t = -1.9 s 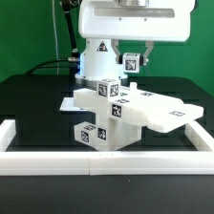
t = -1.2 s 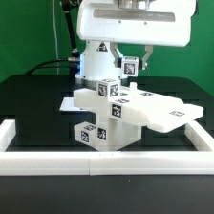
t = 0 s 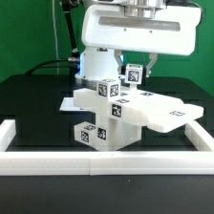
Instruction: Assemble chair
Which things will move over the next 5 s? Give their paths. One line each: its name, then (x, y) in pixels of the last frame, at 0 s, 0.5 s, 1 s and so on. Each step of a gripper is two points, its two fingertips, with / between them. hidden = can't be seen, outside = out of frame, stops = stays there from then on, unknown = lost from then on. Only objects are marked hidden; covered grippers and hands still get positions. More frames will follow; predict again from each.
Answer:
white cube nut with tags: (134, 75) (133, 74) (133, 74) (135, 73) (134, 76) (133, 78) (132, 79) stops
gripper: (126, 75)/(141, 76) (125, 74)/(140, 75) (125, 74)/(141, 75) (128, 74)/(143, 75) (127, 76)/(142, 78) (126, 79)/(141, 80) (124, 81)/(139, 82) (124, 80)/(140, 82) (124, 80)/(140, 82) (125, 80)/(139, 82) (127, 80)/(139, 82)

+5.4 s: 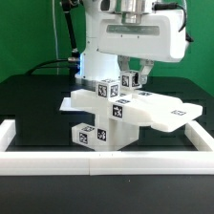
gripper: (128, 80)/(138, 83) (131, 81)/(138, 83) (132, 80)/(138, 83) (125, 79)/(149, 83) (120, 79)/(152, 83) (115, 79)/(150, 82) (121, 80)/(142, 82) (124, 81)/(139, 82) (125, 80)/(139, 82) (127, 81)/(138, 83) (130, 81)/(136, 83)

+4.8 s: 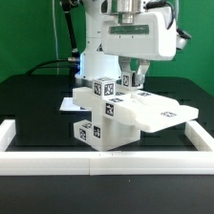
gripper: (129, 81)/(136, 82) (132, 81)/(134, 83) (130, 80)/(137, 84) (124, 81)/(148, 85) (118, 81)/(150, 84) (115, 81)/(149, 84) (123, 82)/(138, 83) (124, 82)/(138, 84) (125, 82)/(137, 84) (127, 82)/(136, 84) (131, 82)/(135, 84)

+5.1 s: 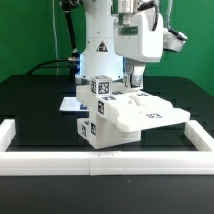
gripper: (131, 82)/(135, 84) (131, 81)/(141, 85) (124, 80)/(150, 85) (118, 81)/(151, 84) (118, 81)/(146, 83) (124, 82)/(139, 83) (125, 82)/(138, 83) (127, 81)/(137, 83) (129, 81)/(136, 83) (132, 82)/(135, 84) (127, 80)/(148, 85)

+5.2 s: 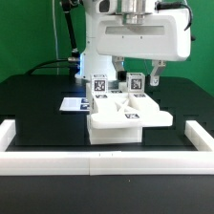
gripper: (124, 80)/(149, 84) (119, 81)/(151, 84) (116, 81)/(151, 84) (123, 82)/(143, 83) (126, 82)/(140, 84) (128, 82)/(139, 84) (130, 82)/(138, 84) (133, 82)/(137, 84) (128, 81)/(141, 86) (122, 81)/(148, 86) (116, 82)/(149, 85)

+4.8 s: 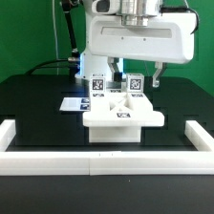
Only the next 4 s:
white chair assembly: (118, 112) (118, 112) (117, 111) (115, 111) (114, 111) (112, 111) (112, 111) (114, 111) (116, 111)
gripper: (119, 82)/(150, 86) (115, 82)/(149, 85) (123, 83)/(138, 84) (124, 83)/(138, 85) (126, 83)/(137, 85) (129, 83)/(136, 85) (132, 83)/(135, 85) (136, 84)/(134, 85) (140, 84)/(134, 86)

